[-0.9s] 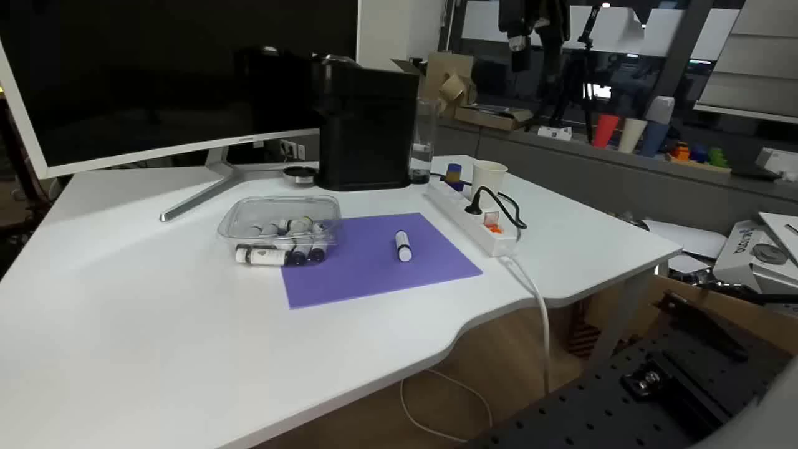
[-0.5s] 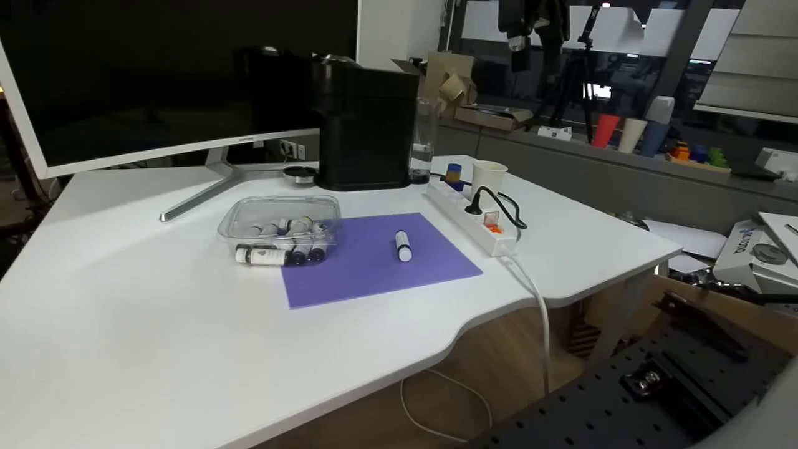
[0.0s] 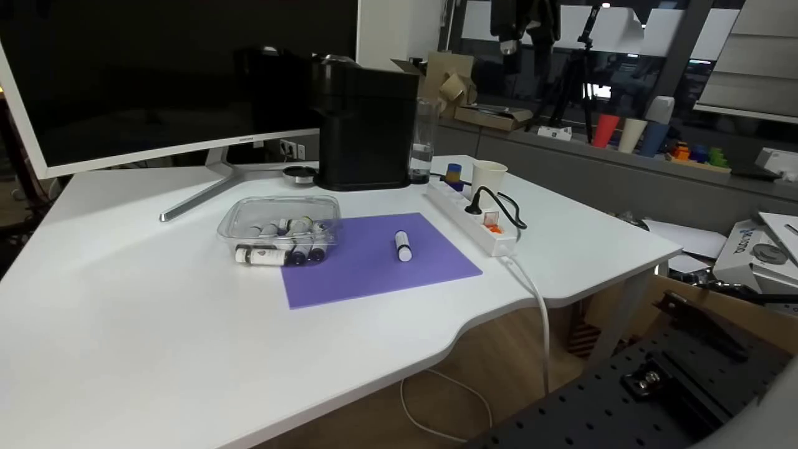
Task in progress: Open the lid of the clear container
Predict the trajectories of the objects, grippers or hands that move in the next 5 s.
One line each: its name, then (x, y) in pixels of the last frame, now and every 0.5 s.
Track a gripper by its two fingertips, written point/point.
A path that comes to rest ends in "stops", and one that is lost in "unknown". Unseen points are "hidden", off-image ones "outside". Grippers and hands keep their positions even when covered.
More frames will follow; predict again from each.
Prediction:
gripper: (538, 75)/(512, 75) (456, 96)/(435, 118) (400, 154)/(388, 190) (376, 187)/(367, 230) (357, 198)/(345, 244) (349, 198)/(336, 244) (352, 194)/(337, 239) (353, 183)/(338, 228) (351, 183)/(336, 228) (355, 185)/(341, 230) (356, 188)/(345, 232)

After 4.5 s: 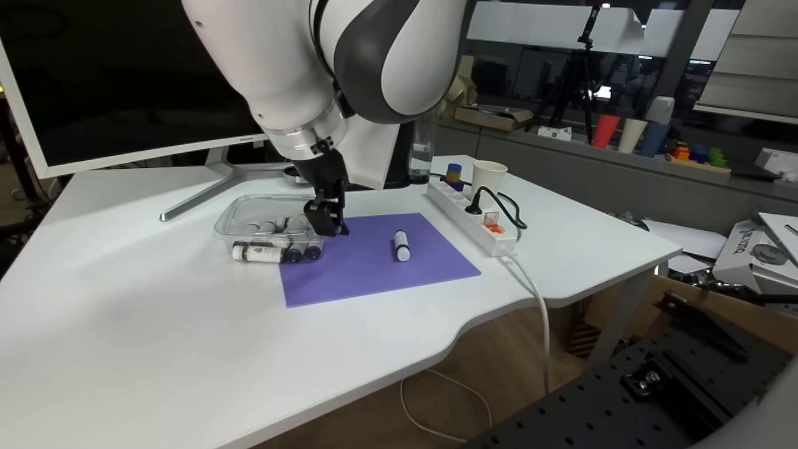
clear plastic lid: (277, 213) (277, 213) (277, 213) (277, 213) (278, 210) (279, 201) (281, 168) (290, 155) (288, 199) stops
gripper: (355, 185)/(341, 230) (356, 188)/(345, 233) (354, 190)/(344, 235) (345, 190)/(337, 236) (333, 181)/(327, 227) (325, 168)/(317, 214) (308, 126)/(293, 170) (302, 64)/(281, 106) (325, 37)/(299, 75) (352, 14)/(319, 41) (390, 14)/(360, 32)

